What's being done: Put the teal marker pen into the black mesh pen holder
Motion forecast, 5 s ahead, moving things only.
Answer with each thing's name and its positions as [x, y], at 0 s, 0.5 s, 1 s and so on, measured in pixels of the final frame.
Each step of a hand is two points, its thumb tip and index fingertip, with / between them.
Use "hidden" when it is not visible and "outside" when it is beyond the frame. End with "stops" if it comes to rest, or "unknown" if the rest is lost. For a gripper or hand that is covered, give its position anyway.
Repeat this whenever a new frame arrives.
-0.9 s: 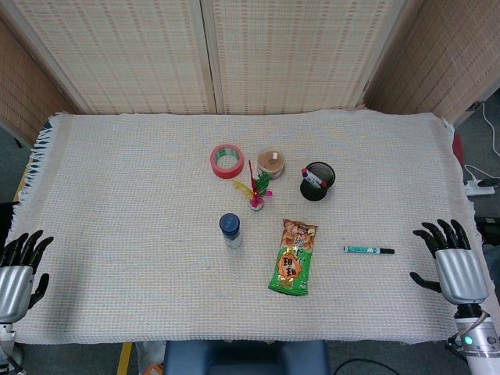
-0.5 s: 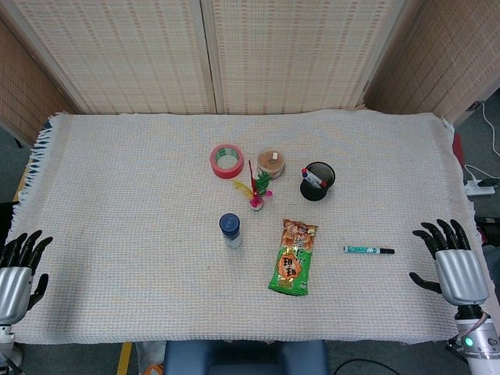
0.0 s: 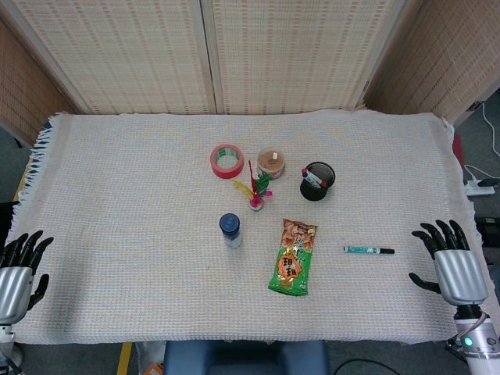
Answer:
teal marker pen: [369, 250] [369, 250] [369, 250] [369, 250] [369, 250] [369, 250] [369, 250] [369, 250] [370, 249] [363, 240] [342, 217]
right robot hand: [409, 274]/[412, 233] [407, 275]/[408, 243] [385, 266]/[383, 240] [371, 260]/[366, 237] [363, 255]/[359, 239] [358, 252]/[352, 238] [357, 255]/[351, 241] [353, 254]/[348, 243] [354, 253]/[350, 244] [347, 245]/[343, 238] [324, 220]/[322, 209]

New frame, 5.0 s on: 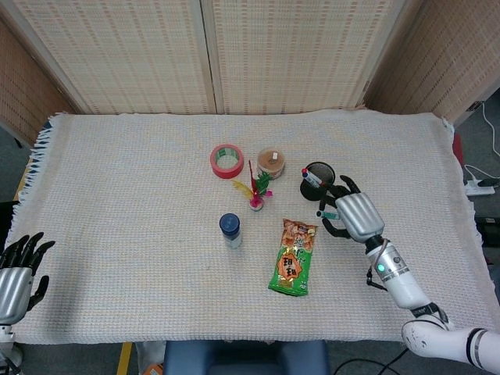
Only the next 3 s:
teal marker pen: [342, 217] [323, 176] [316, 172] [314, 176] stops
right robot hand: [324, 220]/[322, 209] [328, 187]/[317, 161] [323, 180]/[309, 155] [321, 184]/[306, 140] [348, 226]/[343, 191] [385, 259]/[387, 231] [394, 259]/[397, 232]

